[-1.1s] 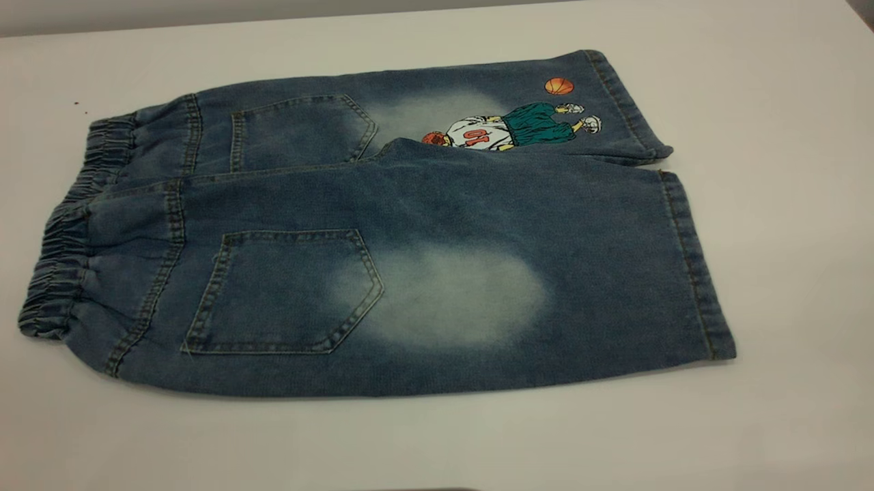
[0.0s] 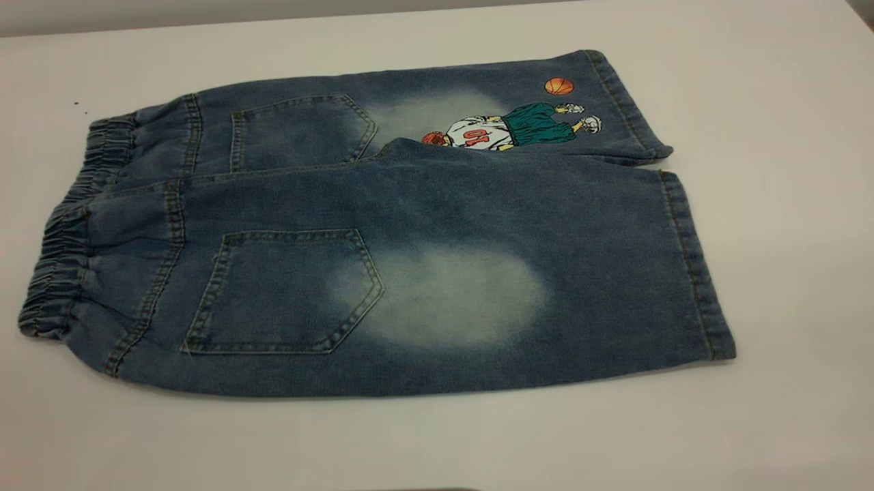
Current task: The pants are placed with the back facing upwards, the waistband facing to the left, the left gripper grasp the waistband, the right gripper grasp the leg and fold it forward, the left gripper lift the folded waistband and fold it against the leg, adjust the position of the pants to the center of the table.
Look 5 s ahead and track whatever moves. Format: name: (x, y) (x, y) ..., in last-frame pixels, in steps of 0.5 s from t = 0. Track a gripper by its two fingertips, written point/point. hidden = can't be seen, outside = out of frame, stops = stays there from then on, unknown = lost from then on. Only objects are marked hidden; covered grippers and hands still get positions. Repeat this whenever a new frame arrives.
blue denim pants: (388, 235) (388, 235) (388, 235) (388, 235) (388, 235) (387, 234) (386, 232) (382, 232) (376, 232) stops
left gripper: outside outside outside outside outside (72, 297)/(70, 215) (91, 303)/(105, 235) (87, 300)/(112, 235) (66, 289)/(98, 213) (54, 273)/(90, 188) (52, 263)/(90, 177)
right gripper: outside outside outside outside outside outside outside (871, 250)/(862, 236) (778, 345)/(750, 315) (695, 396)/(676, 365) (677, 437)/(662, 394)

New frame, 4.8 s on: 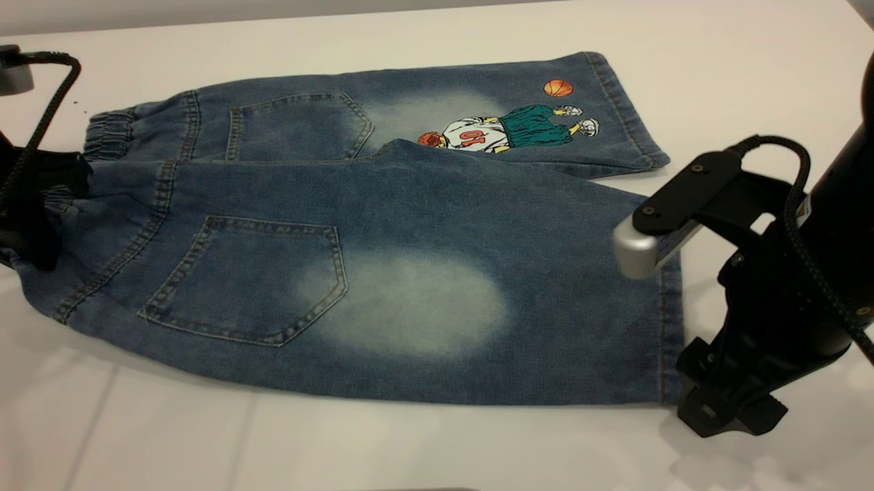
blue denim pants: (369, 233) (369, 233) (365, 230) (359, 203) (356, 156) (363, 125) (364, 95) (365, 97) (366, 91) (374, 95) (316, 101)
left gripper: (52, 263)/(90, 177) (52, 263)/(90, 177) (47, 260)/(84, 171) (31, 209)/(55, 142) (43, 110)/(56, 83) (94, 60)/(118, 44) (117, 51)/(141, 30) (122, 43)/(151, 25) outside (112, 115)/(169, 101) outside
right gripper: (696, 427)/(679, 385) (650, 451)/(639, 406) (652, 435)/(643, 386) (634, 304)/(623, 266) (602, 105)/(588, 88) (606, 49)/(592, 38) (637, 23)/(622, 15) (655, 14)/(605, 22) outside outside outside

